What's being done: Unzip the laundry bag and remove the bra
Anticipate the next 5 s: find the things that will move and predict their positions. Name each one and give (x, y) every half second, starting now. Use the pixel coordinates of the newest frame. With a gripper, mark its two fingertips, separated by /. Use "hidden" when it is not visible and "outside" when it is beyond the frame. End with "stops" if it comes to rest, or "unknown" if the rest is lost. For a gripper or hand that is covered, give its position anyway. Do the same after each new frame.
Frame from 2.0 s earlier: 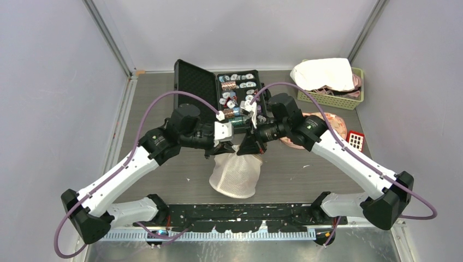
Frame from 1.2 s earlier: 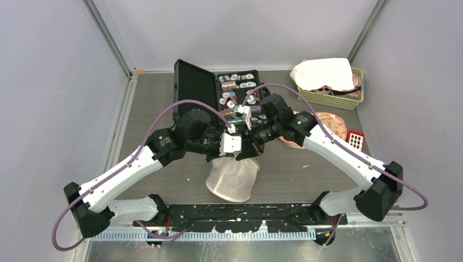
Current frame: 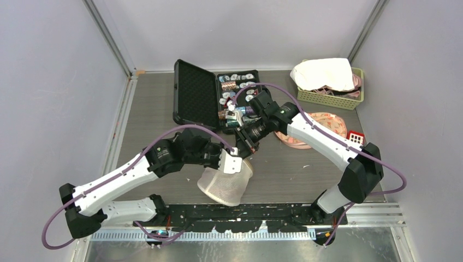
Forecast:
white mesh laundry bag: (226, 182) (225, 182) (226, 177) (227, 173) (229, 175) (230, 164) (239, 155) (242, 157) (245, 158) stops
robot's left gripper: (232, 156)/(231, 157) (233, 157)/(233, 158) (235, 154)/(235, 155) (237, 153)/(237, 155) (237, 155)/(237, 157) (234, 147)/(234, 148) (238, 137)/(238, 138) (239, 139)/(240, 140) (241, 140)/(242, 142) stops
robot's right gripper: (233, 162)/(233, 162) (233, 163)/(233, 163) (235, 160)/(237, 157) (237, 159)/(239, 153) (235, 160)/(237, 157) (236, 150)/(240, 146) (251, 128)/(254, 123) (254, 127)/(255, 125) (249, 130)/(250, 130) (248, 136)/(249, 135) (247, 137)/(248, 136)

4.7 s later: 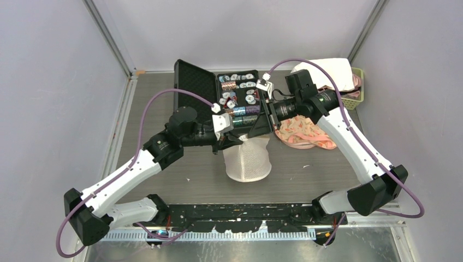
white mesh laundry bag: (247, 159) (248, 160) (247, 160) (241, 156) (237, 155) (246, 155) (247, 158) (246, 159) stops
robot's left gripper: (243, 140)/(243, 141) (244, 141)/(244, 142) (244, 141)/(245, 142) (239, 136)/(239, 138) (234, 137)/(234, 139) (233, 137)/(234, 143) (230, 136)/(233, 148) (242, 142)/(243, 145) (236, 146)/(236, 147) (239, 149)/(240, 157) (245, 152)/(245, 153)
robot's right gripper: (248, 136)/(250, 135) (246, 139)/(247, 138) (246, 139)/(247, 139) (248, 135)/(248, 135) (253, 134)/(253, 134) (251, 135)/(251, 135) (249, 144)/(249, 144) (247, 144)/(247, 144) (254, 145)/(254, 145) (255, 147)/(255, 147) (254, 149)/(254, 149)

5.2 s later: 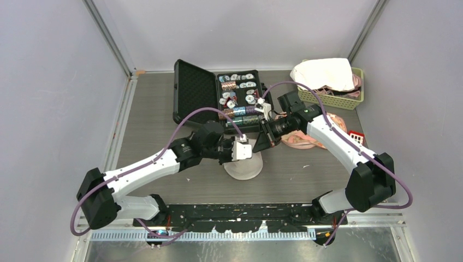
robot's left gripper: (242, 154)/(242, 155) (230, 152)/(230, 152) (236, 150)/(237, 159) (246, 155)/(246, 158) (241, 157)/(241, 157) (236, 157)/(236, 158) (232, 154)/(232, 154) (231, 144)/(230, 153) (244, 146)/(243, 156) (247, 154)/(247, 156) (237, 156)/(237, 156)

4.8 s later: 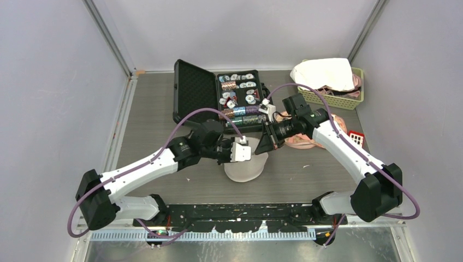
white mesh laundry bag: (245, 159) (245, 150) (247, 155) (247, 156) (245, 156) (243, 149) (246, 154) stops
robot's left gripper: (242, 155)/(242, 155) (231, 152)/(231, 153) (237, 146)/(237, 156) (249, 153)/(248, 158) (242, 157)/(242, 158) (230, 154)/(230, 154) (237, 146)/(236, 161) (244, 152)/(244, 156) (235, 158)/(235, 159) (228, 152)/(228, 164) (244, 144)/(242, 160)

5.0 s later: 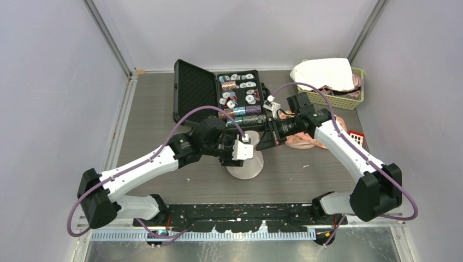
robot's left gripper: (245, 145)/(243, 160) (244, 156)/(244, 157) (237, 159)/(237, 165) (215, 146)/(220, 157) (215, 145)/(221, 151) (225, 141)/(229, 145) (229, 139)/(229, 139) (223, 131)/(227, 133) (225, 136)/(225, 136) (228, 130)/(229, 130) (246, 143)/(247, 143)
robot's right gripper: (257, 149)/(257, 149) (260, 152)/(260, 152) (262, 156)/(262, 156) (256, 165)/(256, 165) (255, 166)/(255, 166) (255, 166)/(255, 166) (254, 165)/(254, 165) (254, 164)/(254, 164) (254, 164)/(254, 164) (261, 147)/(265, 143) (272, 137)/(278, 134)

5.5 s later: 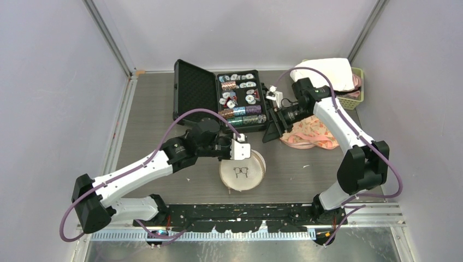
white mesh laundry bag: (242, 169) (242, 166) (244, 163) (245, 157) (245, 153) (246, 154) (247, 154) (244, 158) (239, 161) (234, 162) (227, 161)
red bra: hidden hidden hidden hidden hidden hidden hidden hidden hidden (233, 154) (232, 143)
robot's left gripper: (244, 148)/(244, 148) (245, 145)/(245, 145) (240, 138)/(240, 140) (228, 136)/(229, 147) (231, 133)/(234, 149) (236, 139)/(237, 147) (227, 151)/(227, 161) (232, 147)/(229, 161) (228, 157)/(226, 164) (205, 170)/(203, 175) (201, 155)/(202, 164)
robot's right gripper: (263, 141)/(268, 137) (256, 156)/(259, 151) (254, 151)/(254, 151) (248, 140)/(248, 140) (242, 147)/(242, 147) (238, 149)/(238, 149) (239, 149)/(239, 149) (239, 155)/(239, 155) (240, 154)/(240, 154) (238, 143)/(238, 143) (243, 133)/(243, 133)

